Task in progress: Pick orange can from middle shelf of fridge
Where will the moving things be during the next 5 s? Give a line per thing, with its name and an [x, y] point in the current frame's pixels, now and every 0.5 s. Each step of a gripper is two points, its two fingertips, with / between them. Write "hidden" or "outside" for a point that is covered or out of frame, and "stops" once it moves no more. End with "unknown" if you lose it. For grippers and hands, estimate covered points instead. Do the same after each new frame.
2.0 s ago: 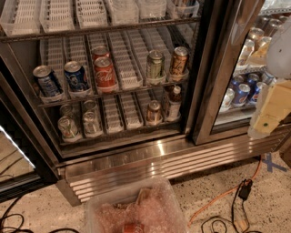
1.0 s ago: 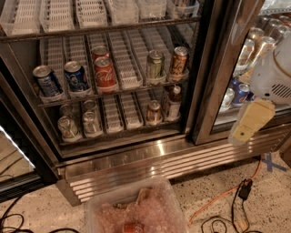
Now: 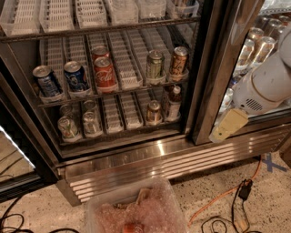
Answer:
robot gripper with yellow fingers: [213, 140]/[224, 117] [201, 127]/[214, 104] [198, 123]/[211, 100] [193, 118]/[209, 95] [182, 107]/[201, 84] [169, 104]/[191, 81] [166, 102]/[189, 80] [164, 97]/[188, 76] [164, 96]/[190, 76] [160, 97]/[185, 75] [156, 97]/[181, 75]

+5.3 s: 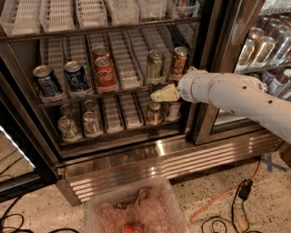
robot gripper with yellow fingers: [153, 97]/[178, 75] [151, 98]/[177, 76] [151, 97]/[178, 75] [152, 91]/[182, 71] [152, 85]/[186, 68] [152, 82]/[188, 68] [154, 80]/[190, 67] [157, 75]/[190, 64] [164, 69]/[191, 61] [163, 70]/[191, 62] [162, 71]/[190, 62]

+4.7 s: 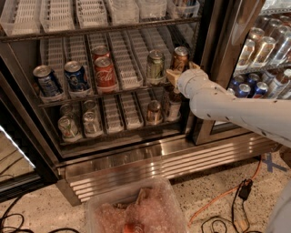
robot gripper with yellow fingers: [163, 71]/[191, 62] [162, 71]/[190, 62] [161, 71]/[190, 62] [161, 71]/[190, 62] [161, 71]/[190, 62] [161, 71]/[190, 62] [161, 71]/[191, 62] [159, 68]/[191, 59] [159, 67]/[190, 58] [159, 66]/[190, 57] [161, 65]/[189, 57]

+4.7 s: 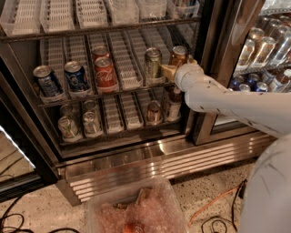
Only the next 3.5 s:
orange can: [178, 62] [177, 62] [176, 61] [176, 59] [176, 57] [175, 56] [174, 66] [172, 78]
robot gripper with yellow fingers: [159, 66]/[190, 57] [162, 64]/[188, 57] [165, 63]/[187, 56] [166, 62]/[187, 53] [166, 60]/[187, 50] [166, 61]/[187, 48] [165, 72]/[184, 57] [163, 85]/[181, 68]

